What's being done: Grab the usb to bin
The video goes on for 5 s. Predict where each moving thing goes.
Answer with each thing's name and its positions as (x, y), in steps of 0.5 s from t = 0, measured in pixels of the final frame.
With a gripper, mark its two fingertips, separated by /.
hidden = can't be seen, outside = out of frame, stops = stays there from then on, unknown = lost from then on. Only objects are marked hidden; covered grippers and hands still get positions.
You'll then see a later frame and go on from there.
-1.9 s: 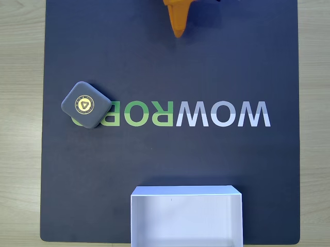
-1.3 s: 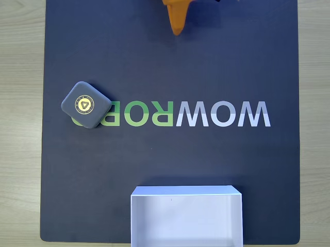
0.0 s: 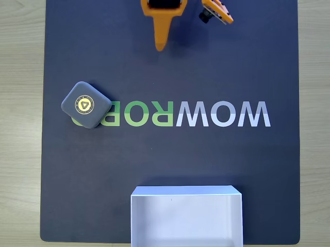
dark gray square case with gold emblem: (86, 105) (86, 105) (86, 105) (86, 105) (86, 105) (86, 105) (86, 105) (86, 105) (87, 104) (88, 102) (90, 127)
gripper: (158, 54)/(158, 54) (128, 57)/(129, 57) (96, 73)/(96, 73) (77, 105)/(77, 105) (70, 111)/(73, 111) (81, 91)/(126, 99) (94, 88)/(137, 98) (98, 91)/(138, 101) (98, 92)/(131, 100) (97, 95)/(121, 100) (93, 114)/(120, 119)

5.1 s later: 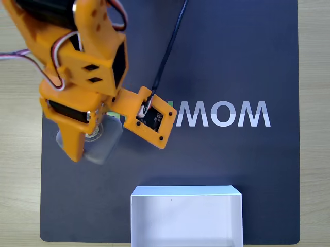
dark gray square case with gold emblem: (91, 134) (197, 91) (197, 148) (194, 212) (191, 230) (189, 227) (187, 227) (186, 227) (187, 225) stops
gripper: (97, 123)/(127, 126) (175, 95)/(226, 86) (187, 110)/(239, 98) (194, 224)/(232, 212) (192, 221)/(222, 212) (190, 220)/(219, 211) (190, 220)/(219, 211) (190, 219)/(241, 204) (188, 215)/(264, 193) (187, 204)/(261, 182) (193, 214)/(198, 212)

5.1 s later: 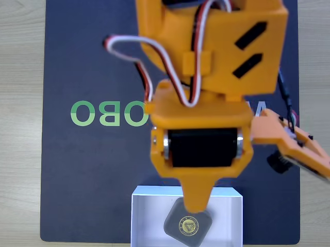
gripper: (193, 211)/(196, 210) (180, 85)/(181, 85) (172, 42)/(172, 42) (170, 36)/(170, 36) stops

